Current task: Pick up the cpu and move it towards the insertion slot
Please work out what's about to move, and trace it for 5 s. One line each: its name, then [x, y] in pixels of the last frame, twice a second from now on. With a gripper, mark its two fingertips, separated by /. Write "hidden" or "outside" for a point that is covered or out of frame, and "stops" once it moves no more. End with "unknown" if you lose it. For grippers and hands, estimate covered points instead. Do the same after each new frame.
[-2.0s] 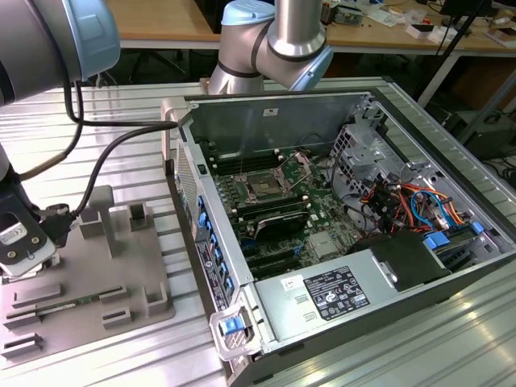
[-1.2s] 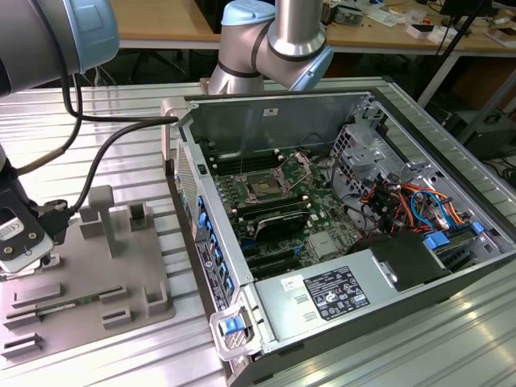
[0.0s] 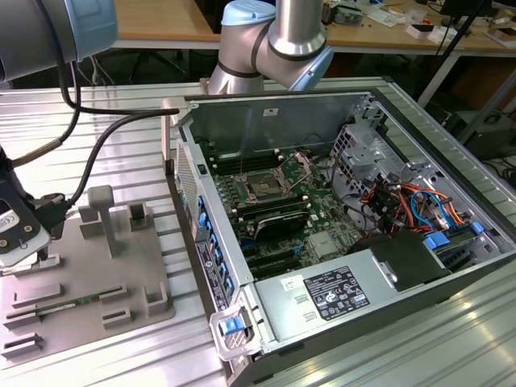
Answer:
silver square CPU: [15, 256] [12, 251] [8, 246] [5, 241] [2, 237] [1, 234] [1, 230] [0, 227] [0, 224] [0, 220] [0, 217]
gripper: [49, 261]/[9, 270] [47, 258]/[6, 267] [46, 255]/[4, 265] [44, 252]/[2, 262] [35, 239]/outside [33, 236]/outside [31, 233]/outside [29, 230]/outside [28, 228]/outside [26, 226]/outside [25, 224]/outside

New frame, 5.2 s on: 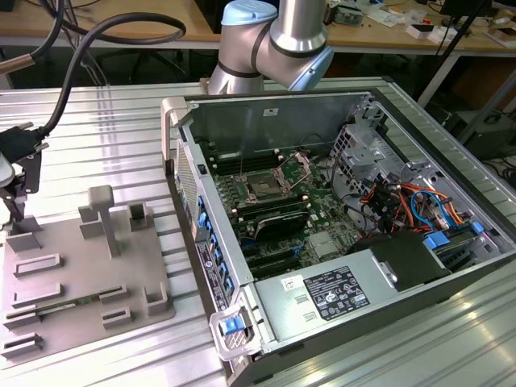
silver square CPU: [0, 215] [0, 211] [0, 207] [0, 203] [0, 198] hidden hidden hidden hidden hidden hidden
gripper: [24, 223]/outside [22, 219]/outside [20, 216]/outside [17, 211]/outside [14, 207]/outside [11, 203]/outside [9, 200]/outside [7, 197]/outside [8, 197]/outside [11, 197]/outside [15, 196]/outside

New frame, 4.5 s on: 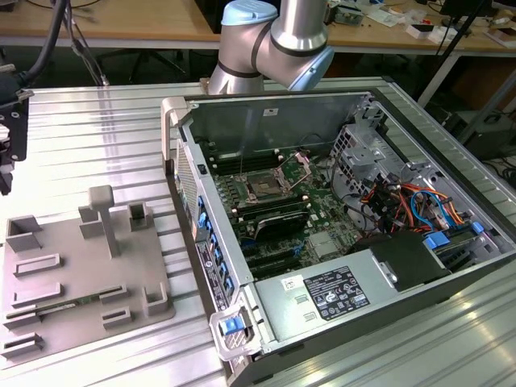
silver square CPU: hidden hidden [0, 186] [0, 186] [0, 185] [0, 184] [3, 183] [6, 183] [12, 182] [16, 182] [21, 181]
gripper: [11, 197]/outside [15, 196]/outside [19, 195]/outside [24, 194]/outside [30, 193]/outside [35, 192]/outside [39, 192]/outside [43, 191]/outside [47, 191]/outside [51, 190]/outside [56, 189]/[5, 197]

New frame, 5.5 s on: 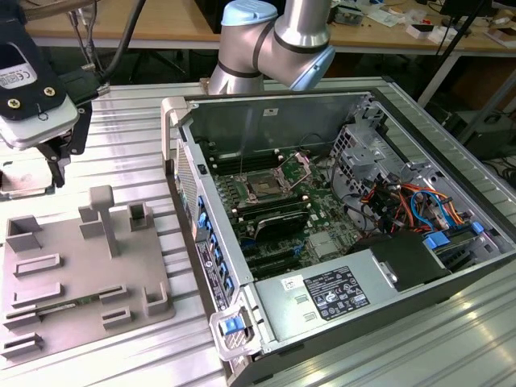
silver square CPU: [27, 180] [33, 179] [39, 179] [44, 178] [50, 177] [55, 176] [59, 174] [61, 172] [64, 169] [66, 166] [76, 164]
gripper: [62, 188]/[11, 196] [67, 187]/[16, 195] [72, 186]/[22, 194] [77, 186]/[28, 193] [82, 185]/[33, 192] [86, 184]/[38, 192] [93, 183]/[45, 190] [100, 182]/[53, 189] [100, 181]/[54, 189] [98, 174]/[50, 181] [100, 173]/[52, 180]

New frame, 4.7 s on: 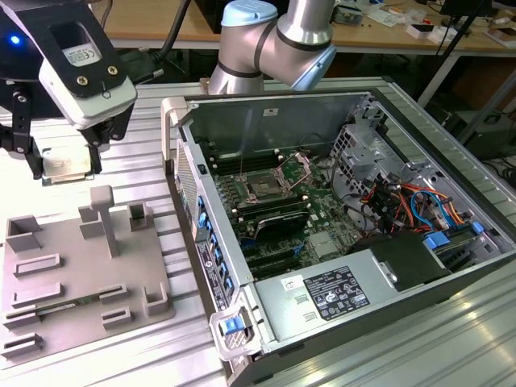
silver square CPU: [67, 165] [83, 163] [98, 161] [114, 159] [131, 157] [148, 155] [164, 154] [181, 152] [197, 149] [214, 147] [232, 145]
gripper: [98, 174]/[50, 181] [106, 172]/[59, 179] [124, 169]/[79, 176] [139, 167]/[95, 174] [154, 165]/[111, 171] [169, 163]/[127, 169] [185, 160]/[145, 166] [199, 158]/[161, 164] [215, 156]/[178, 161] [230, 154]/[194, 159] [246, 151]/[212, 156]

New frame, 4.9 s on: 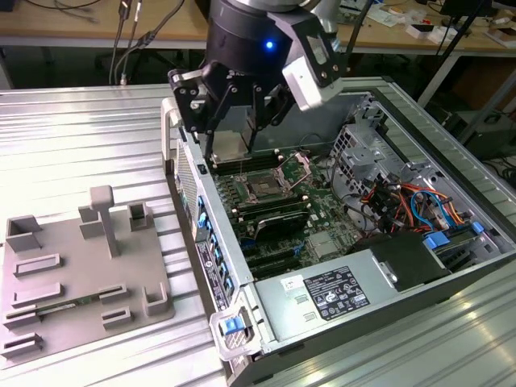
silver square CPU: [229, 146] [245, 144] [259, 142] [274, 140] [275, 136] [277, 132] [279, 127] [282, 122] [285, 118] [289, 113] [291, 110]
gripper: [242, 152]/[207, 157] [258, 149]/[225, 154] [272, 147]/[241, 152] [287, 145]/[257, 149] [294, 143]/[265, 147] [291, 137]/[262, 141] [287, 129]/[258, 133] [283, 123]/[255, 127] [282, 119]/[254, 122] [295, 115]/[268, 117] [302, 113]/[276, 116]

